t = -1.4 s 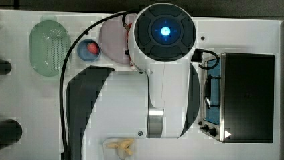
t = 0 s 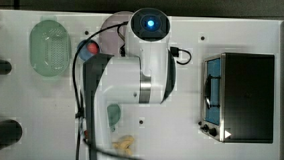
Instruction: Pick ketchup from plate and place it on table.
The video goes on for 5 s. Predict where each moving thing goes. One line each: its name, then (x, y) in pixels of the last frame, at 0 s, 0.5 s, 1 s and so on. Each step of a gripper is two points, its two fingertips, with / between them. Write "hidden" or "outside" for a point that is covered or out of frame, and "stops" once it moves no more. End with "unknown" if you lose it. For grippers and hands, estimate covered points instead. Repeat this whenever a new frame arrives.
red ketchup bottle: hidden hidden hidden (134, 42) (134, 42) (134, 41) hidden (138, 39) (147, 48) (148, 66) (149, 83)
gripper: (147, 77)/(129, 60) (146, 64)/(127, 55) (144, 60)/(126, 56) (142, 49)/(125, 47) (142, 44)/(125, 42) (140, 42)/(127, 41) (141, 40)/(128, 39) (145, 42)/(131, 40) (159, 48)/(142, 44) (165, 74)/(149, 69) (161, 94)/(147, 89)

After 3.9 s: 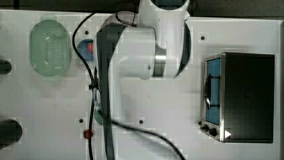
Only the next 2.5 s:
red ketchup bottle: (146, 46) (148, 63) (149, 80) (150, 97) stops
gripper: (157, 46)/(139, 42) (165, 69)/(149, 65) (161, 92)/(148, 88) (160, 100)/(143, 95) (163, 91)/(144, 82) (171, 82)/(146, 58)

